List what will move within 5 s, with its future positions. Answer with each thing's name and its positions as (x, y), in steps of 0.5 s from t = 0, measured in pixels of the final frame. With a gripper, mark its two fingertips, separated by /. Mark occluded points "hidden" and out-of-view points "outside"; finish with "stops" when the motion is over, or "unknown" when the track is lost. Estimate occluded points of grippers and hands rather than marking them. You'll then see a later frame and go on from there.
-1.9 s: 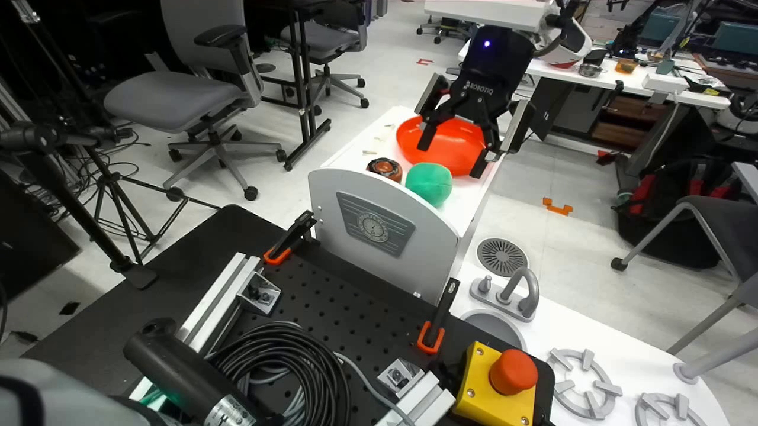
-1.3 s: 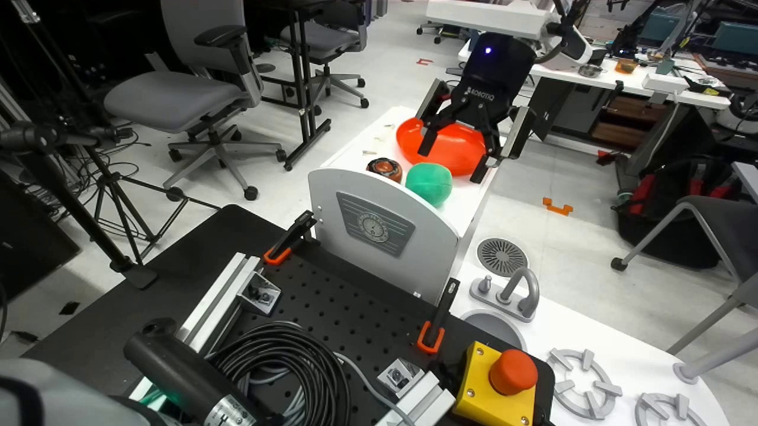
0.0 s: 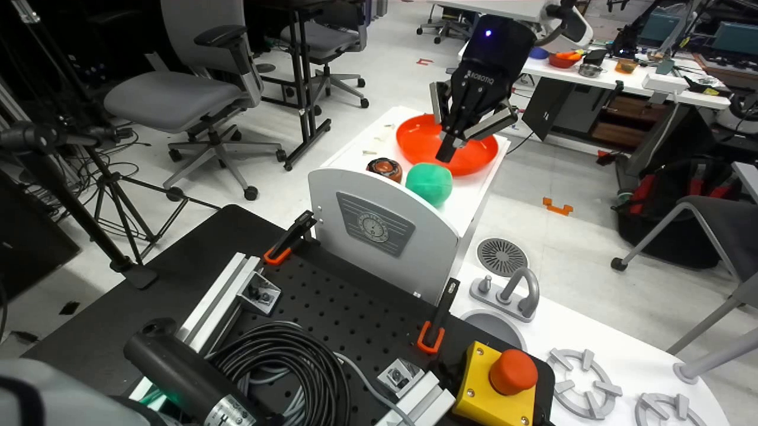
gripper: (441, 162)/(441, 162) (450, 165)/(430, 154) (468, 165)/(422, 141) (465, 175)/(418, 150) (460, 185)/(414, 159) (456, 183)/(415, 160) (437, 177)/(423, 168) (431, 170)/(430, 169) (440, 174)/(423, 163) (455, 175)/(414, 150) (454, 174)/(410, 147)

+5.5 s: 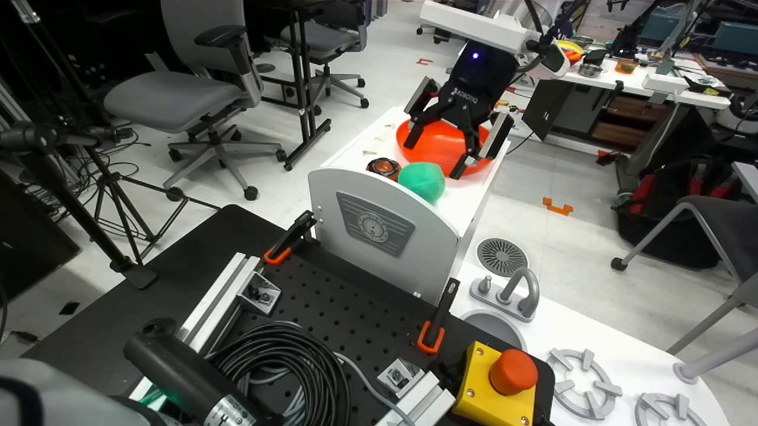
green plush ball: (422, 185) (422, 185) (422, 185) (422, 185) (419, 183) (409, 178) (407, 178) stops
gripper: (451, 178)/(408, 151) (449, 181)/(406, 154) (447, 184)/(405, 157) (441, 199)/(400, 172) (438, 201)/(400, 175) (420, 197)/(404, 186) (414, 194)/(407, 188) stops

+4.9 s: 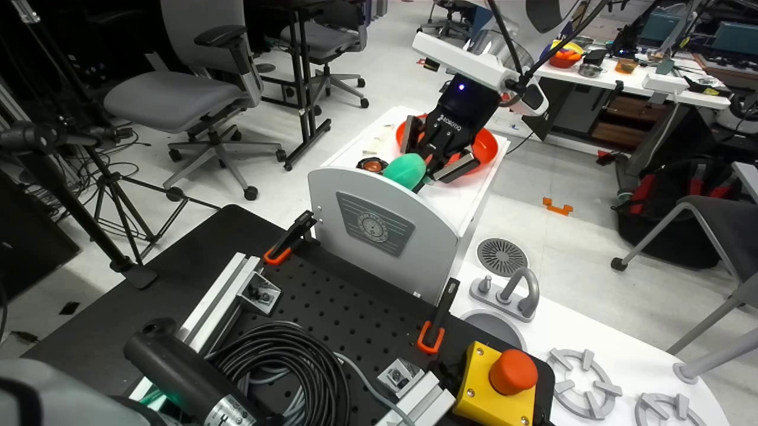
green plush ball: (403, 176) (403, 176) (403, 175) (409, 157) (414, 140) (412, 132) (408, 130) (405, 136) (401, 149) (400, 150) (400, 143)
gripper: (410, 194)/(402, 188) (409, 194)/(402, 188) (410, 192)/(402, 186) (416, 176)/(409, 170) (422, 159)/(414, 153) (421, 152)/(413, 146) (415, 149)/(408, 143) (413, 157)/(405, 151) (409, 170)/(401, 164) stops

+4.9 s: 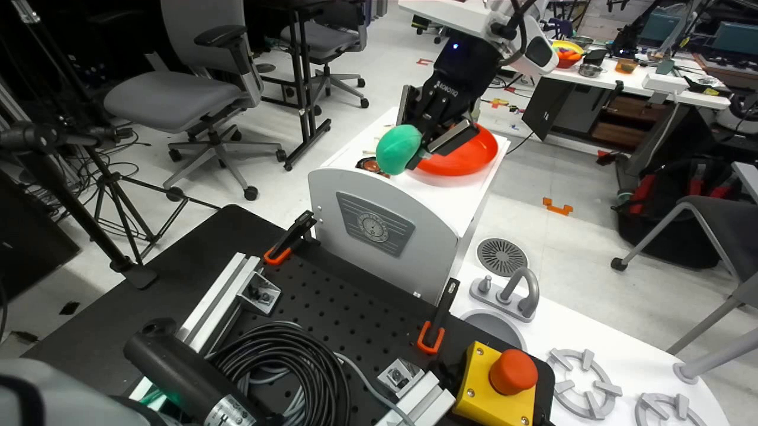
green plush ball: (399, 149) (404, 128) (402, 112) (402, 87) (403, 82) (401, 85) (396, 89) (392, 93) (378, 109) (362, 129) hidden
gripper: (406, 170)/(399, 164) (413, 148)/(405, 143) (411, 133)/(404, 128) (411, 105)/(403, 100) (416, 102)/(408, 98) (412, 101)/(403, 97) (405, 103)/(397, 99) (404, 111)/(394, 106) (416, 117)/(383, 100) (422, 115)/(379, 94) (419, 116)/(377, 95)

